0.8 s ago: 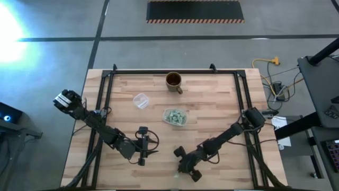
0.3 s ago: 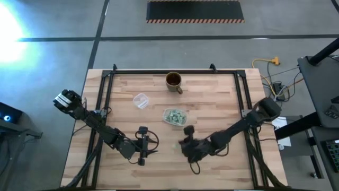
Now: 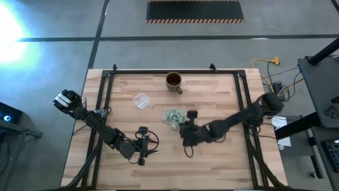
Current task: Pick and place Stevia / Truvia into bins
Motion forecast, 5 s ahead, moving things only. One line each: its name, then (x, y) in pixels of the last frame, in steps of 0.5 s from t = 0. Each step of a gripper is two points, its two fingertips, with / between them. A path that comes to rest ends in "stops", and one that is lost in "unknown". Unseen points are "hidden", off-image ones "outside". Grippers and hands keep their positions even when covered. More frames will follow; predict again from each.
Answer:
small green sweetener packet: (175, 126) (175, 120) stops
robot's left gripper: (158, 143)/(158, 150) (158, 143)/(158, 150) (159, 143)/(158, 149) (161, 140)/(161, 147) (159, 113)/(161, 119) (158, 101)/(159, 108) (140, 101)/(142, 107) (137, 101)/(139, 107) (134, 102)/(135, 108) stops
robot's right gripper: (180, 125)/(180, 125) (183, 113)/(183, 113) (183, 115)/(184, 112) (183, 115)/(185, 109) (192, 115)/(193, 109) (203, 116)/(203, 110) (213, 116)/(212, 110) (216, 116)/(216, 111) (217, 118)/(217, 112) stops

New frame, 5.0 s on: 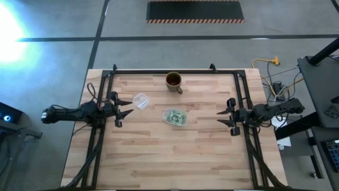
robot's right gripper: (217, 120)/(217, 114) (215, 116)/(215, 111) (214, 119)/(213, 114) (211, 121)/(211, 116) (212, 119)/(211, 114) (216, 113)/(216, 108) stops

